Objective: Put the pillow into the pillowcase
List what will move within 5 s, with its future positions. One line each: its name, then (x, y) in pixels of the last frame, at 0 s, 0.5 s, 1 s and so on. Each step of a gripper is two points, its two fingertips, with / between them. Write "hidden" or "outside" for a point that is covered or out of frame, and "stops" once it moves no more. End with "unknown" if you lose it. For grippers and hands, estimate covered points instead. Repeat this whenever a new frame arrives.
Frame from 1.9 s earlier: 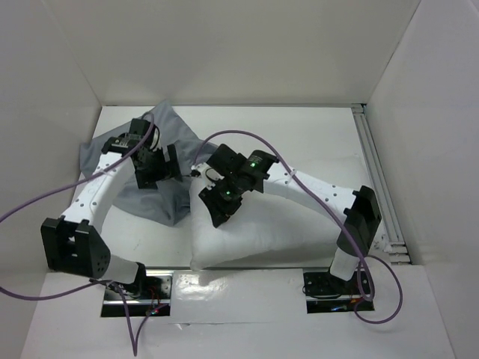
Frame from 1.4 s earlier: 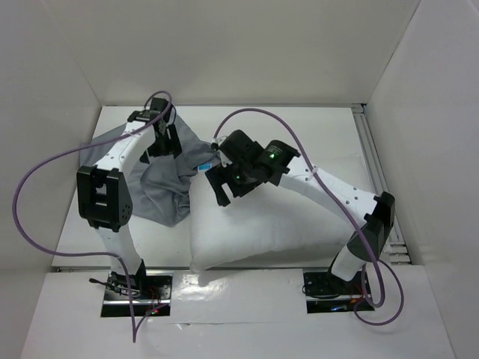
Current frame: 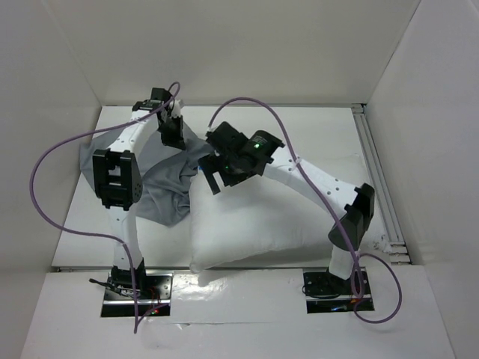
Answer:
white pillow: (283, 211) (283, 210) (286, 207) (307, 203) (308, 203) (308, 203) (308, 203) (308, 203) (308, 203) (308, 203) (313, 202)
grey pillowcase: (147, 166) (147, 167) (149, 168) (166, 161) stops
robot's left gripper: (184, 149)/(184, 149) (181, 144)/(181, 144) (212, 146)/(212, 146) (223, 171)/(223, 171) (226, 164)/(248, 168) (167, 188)/(179, 183) (189, 202)/(198, 196) (188, 189)/(200, 181) (191, 184)/(198, 178) (194, 175)/(197, 172) (195, 174)/(195, 174)
robot's right gripper: (214, 191)/(239, 179) (222, 199)/(222, 199) (221, 178)/(221, 178) (241, 169)/(263, 168) (248, 163)/(274, 163) (238, 186)/(265, 181) (234, 184)/(261, 178) (233, 184)/(259, 178) (233, 185)/(259, 178) (227, 210)/(252, 195) (236, 212)/(237, 211)

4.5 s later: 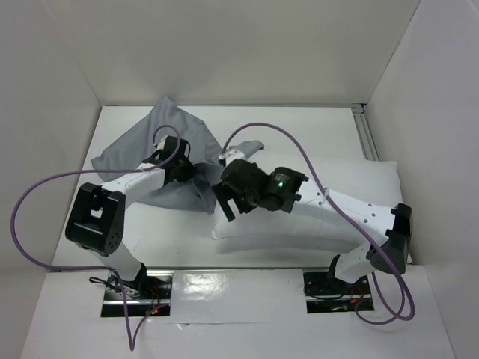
white pillow: (308, 203) (313, 202) (311, 195) (307, 190) (306, 189) (304, 193) (302, 198) (299, 200) (296, 200) (293, 200) (290, 197)
grey pillowcase: (167, 160) (167, 159) (164, 156) (161, 158) (160, 164) (160, 166) stops
robot's left gripper: (194, 175)/(197, 172) (195, 174)/(195, 174) (201, 176)/(201, 176) (210, 184)/(210, 184) (217, 181)/(217, 181) (212, 196)/(212, 196) (182, 179)/(205, 178) (207, 174)/(216, 172) (235, 142)/(235, 142) (246, 159)/(246, 159) (244, 160)/(244, 160)
robot's right gripper: (227, 210)/(251, 195) (236, 212)/(237, 211) (236, 172)/(236, 172) (236, 151)/(236, 151) (235, 149)/(235, 149) (224, 190)/(224, 190) (219, 191)/(219, 191) (220, 193)/(220, 193) (216, 204)/(216, 204) (225, 202)/(247, 197) (266, 206)/(295, 209)

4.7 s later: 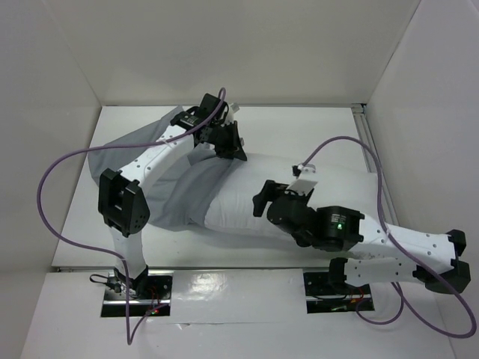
white pillow: (292, 200) (289, 195) (286, 191) (287, 191) (288, 191) (290, 191) (292, 191) (292, 190) (291, 189) (287, 178) (284, 161)
grey pillowcase: (162, 172) (160, 166) (158, 161) (160, 155) (165, 151) (177, 148) (179, 146) (179, 145) (178, 145) (180, 154) (182, 168)
robot's left gripper: (246, 159)/(246, 159) (242, 159)/(242, 159) (232, 152)/(232, 152) (237, 144)/(237, 144) (269, 155)/(269, 155) (251, 152)/(273, 155) (195, 156)/(211, 156) (188, 190)/(202, 185) (190, 176)/(191, 176) (241, 144)/(241, 144) (250, 163)/(250, 163)
robot's right gripper: (254, 197)/(280, 200) (262, 218)/(291, 218) (236, 180)/(264, 176) (257, 164)/(283, 158) (273, 167)/(273, 167) (278, 164)/(278, 164) (278, 162)/(278, 162) (275, 159)/(275, 159) (274, 159)/(274, 159) (280, 138)/(280, 138) (273, 143)/(273, 143)

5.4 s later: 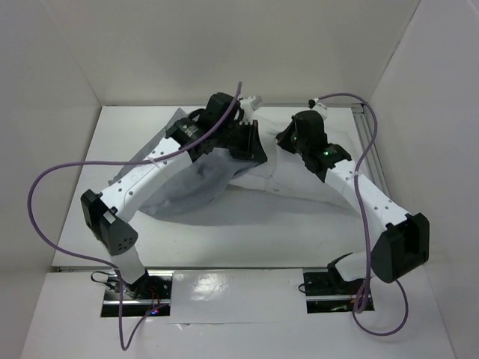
white pillow: (288, 161) (273, 193) (271, 193) (270, 192) (266, 186) (263, 180) stops
grey pillowcase: (184, 169) (169, 201) (169, 199) (173, 196) (173, 176) (174, 154) (174, 143) stops
robot's left gripper: (266, 159)/(266, 159) (216, 152)/(234, 152) (178, 155)/(198, 152) (202, 151)/(202, 151) (262, 153)/(262, 153) (230, 137)/(254, 143) (164, 182)/(178, 180) (163, 213)/(176, 209) (166, 208)/(174, 205) (168, 205)/(175, 203) (169, 203)/(170, 202)
robot's right gripper: (278, 137)/(278, 137) (249, 186)/(255, 187) (284, 150)/(311, 156) (324, 180)/(336, 187) (302, 177)/(302, 177) (300, 174)/(325, 184) (305, 145)/(333, 152) (301, 152)/(328, 158) stops

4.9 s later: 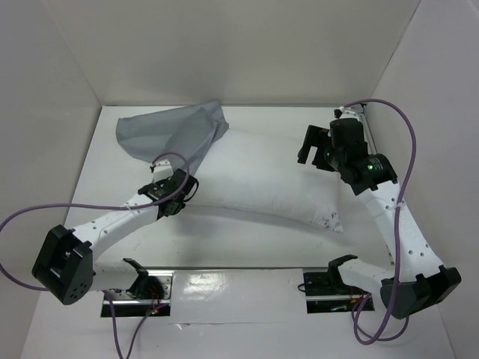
white pillow: (262, 177) (264, 174) (269, 165) (262, 154) (259, 168) (275, 192) (274, 194) (272, 158) (270, 162) (269, 164) (267, 158)
grey pillowcase: (174, 140) (175, 138) (174, 137) (163, 141) (163, 173) (179, 209) (182, 199) (184, 155) (180, 159) (178, 161) (183, 155)
robot's left gripper: (165, 205)/(173, 202) (174, 197)/(174, 197) (184, 192)/(184, 192) (214, 171)/(214, 171) (238, 140)/(238, 140) (222, 172)/(222, 172) (214, 141)/(232, 142) (188, 104)/(194, 104) (184, 155)/(203, 155) (195, 155)/(202, 155) (243, 144)/(243, 144)
robot's right gripper: (300, 154)/(327, 160) (298, 164)/(326, 169) (300, 200)/(326, 205) (280, 177)/(280, 177) (277, 171)/(277, 171) (315, 183)/(315, 183) (305, 163)/(307, 163) (320, 121)/(344, 132) (322, 165)/(346, 177) (324, 170)/(346, 183) (302, 168)/(302, 168)

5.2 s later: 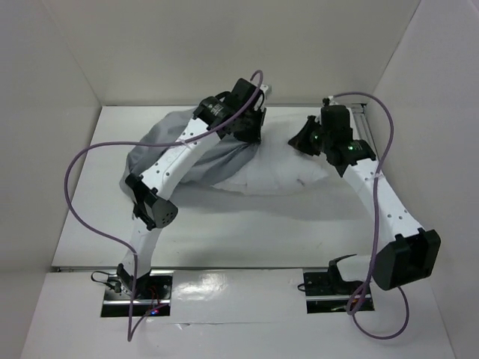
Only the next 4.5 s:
white pillow: (266, 153) (267, 164) (265, 164) (265, 159) (267, 157) (267, 157) (269, 156) (273, 156) (270, 196) (259, 191)
grey pillowcase: (187, 152) (204, 135) (207, 121) (204, 119) (204, 119) (204, 119) (202, 124) (194, 145) (177, 190) (163, 186)
robot's left gripper: (261, 142)/(261, 142) (256, 143)/(256, 143) (209, 156)/(227, 160) (191, 175)/(210, 175) (200, 164)/(216, 164) (214, 159)/(214, 159) (232, 165)/(232, 165) (267, 140)/(267, 140) (244, 171)/(244, 171) (233, 136)/(251, 137)
robot's right gripper: (289, 142)/(289, 142) (296, 183)/(296, 183) (299, 178)/(299, 178) (305, 169)/(305, 169) (309, 166)/(309, 166) (309, 167)/(309, 167) (307, 166)/(307, 166) (306, 157)/(306, 157) (314, 178)/(314, 178) (298, 176)/(313, 184)

